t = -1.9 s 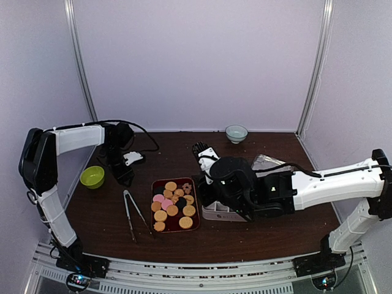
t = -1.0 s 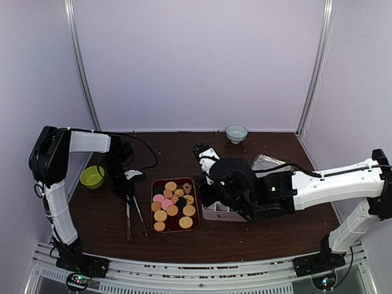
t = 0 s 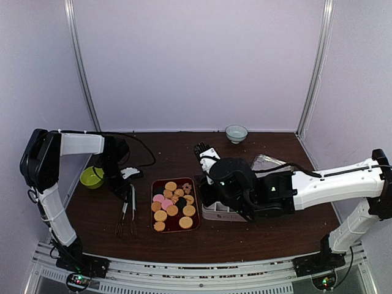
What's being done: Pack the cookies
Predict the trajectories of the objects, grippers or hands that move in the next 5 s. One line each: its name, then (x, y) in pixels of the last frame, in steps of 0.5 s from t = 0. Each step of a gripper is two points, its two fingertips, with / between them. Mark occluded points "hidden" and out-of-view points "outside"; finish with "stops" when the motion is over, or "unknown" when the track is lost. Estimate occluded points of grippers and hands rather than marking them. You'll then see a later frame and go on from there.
metal tongs with white handle: (129, 211) (123, 205) (121, 191) (121, 191) (122, 191) (129, 183) (149, 156) (153, 159) (155, 161) (155, 163) (161, 168)
robot's left gripper: (123, 198)/(128, 202) (127, 192)/(128, 193) (124, 175)/(130, 182) (110, 187)/(114, 193) (112, 191)/(113, 193) (118, 197)/(118, 198) (140, 163)/(140, 163) (150, 172)/(150, 172) (152, 174)/(151, 175) (151, 176)/(150, 176) (152, 173)/(148, 185)
robot's right gripper: (196, 177)/(202, 173) (196, 177)/(203, 173) (197, 177)/(203, 173) (197, 177)/(203, 174) (197, 178)/(203, 174) (192, 179)/(207, 172) (178, 157)/(199, 151) (160, 161)/(171, 158) (162, 149)/(168, 150) (158, 150)/(161, 151) (165, 155)/(167, 155)

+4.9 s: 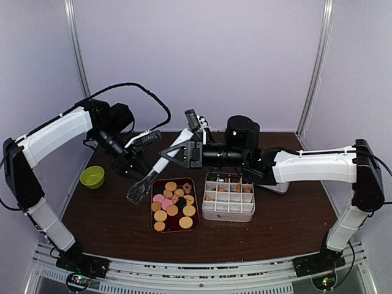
metal tongs with white handle: (159, 166) (168, 174) (173, 179) (174, 179) (178, 177) (180, 175) (186, 175) (189, 178) (190, 180) (191, 177) (186, 175)
robot's left gripper: (153, 176)/(148, 182) (123, 155)/(131, 168) (91, 143)/(107, 158) (99, 153)/(114, 168) (102, 155)/(116, 169) (103, 155)/(117, 169) stops
robot's right gripper: (162, 154)/(164, 154) (174, 165)/(180, 163) (163, 179)/(170, 175) (171, 174)/(179, 169) (173, 174)/(182, 168) (175, 171)/(184, 167) (177, 172)/(186, 169) (181, 176)/(190, 174) (183, 182)/(190, 180) (183, 179)/(190, 177) (186, 172)/(192, 170)

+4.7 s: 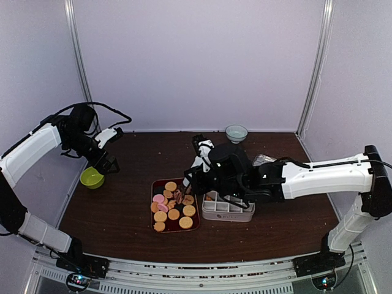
metal tongs with white handle: (192, 173) (182, 177) (172, 180) (163, 183) (158, 189) (155, 187) (154, 187) (155, 189) stops
robot's right gripper: (186, 173)/(192, 171) (173, 168)/(179, 166) (162, 178)/(168, 174) (159, 180)/(166, 175) (153, 187)/(162, 180) (150, 184)/(158, 178) (148, 189)/(157, 182) (148, 192)/(156, 184) (148, 192)/(157, 184) (149, 190)/(158, 182) (148, 188)/(157, 181)

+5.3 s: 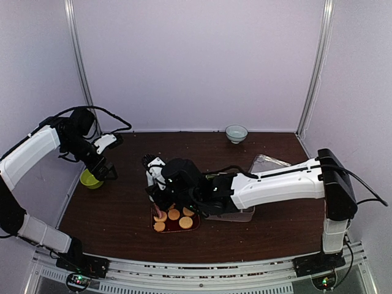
metal tongs with white handle: (154, 192) (157, 190) (194, 167) (219, 162) (222, 167) (226, 172) (211, 165) (193, 157) (172, 167) (150, 178) (147, 184)
pink round cookie: (159, 213) (162, 212) (191, 188) (213, 184) (218, 189) (222, 194) (223, 196) (222, 198) hidden hidden hidden
robot's right gripper: (147, 189)/(156, 182) (152, 188)/(156, 185) (171, 160)/(176, 156) (218, 167)/(223, 164) (219, 170)/(224, 167) (221, 171)/(227, 168) (220, 172)/(227, 168) (195, 154)/(203, 149) (144, 169)/(152, 163) (139, 177)/(149, 170) (140, 183)/(149, 176)

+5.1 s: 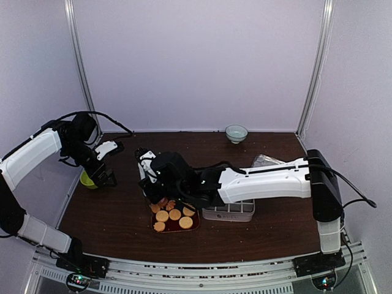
metal tongs with white handle: (147, 185) (149, 184) (151, 184) (162, 169) (171, 159) (172, 166) (169, 171) (168, 172) (176, 167) (203, 160) (235, 163)
tan round cookie: (155, 207) (158, 204) (162, 202) (164, 200) (165, 198) (166, 198) (166, 198) (166, 198) (171, 196) (194, 191) (232, 191)
robot's right gripper: (140, 184)/(149, 177) (141, 181)/(146, 177) (144, 177)/(149, 173) (158, 163)/(164, 159) (167, 149)/(176, 146) (167, 159)/(176, 157) (166, 165)/(175, 163) (164, 165)/(169, 164) (171, 160)/(176, 159) (200, 149)/(205, 148) (236, 157)/(242, 155)

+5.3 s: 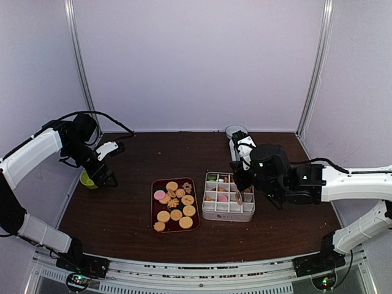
metal tongs with white handle: (236, 170) (234, 168) (229, 163) (221, 157) (207, 157) (183, 168) (165, 176) (165, 175) (168, 171) (166, 173) (163, 180)
robot's right gripper: (232, 164)/(237, 161) (229, 160)/(235, 158) (226, 162)/(232, 159) (225, 159)/(235, 154) (184, 146)/(195, 142) (159, 162)/(169, 157) (158, 170)/(168, 165) (158, 179)/(167, 174) (162, 172)/(170, 168) (166, 163)/(173, 159) (158, 177)/(166, 172)

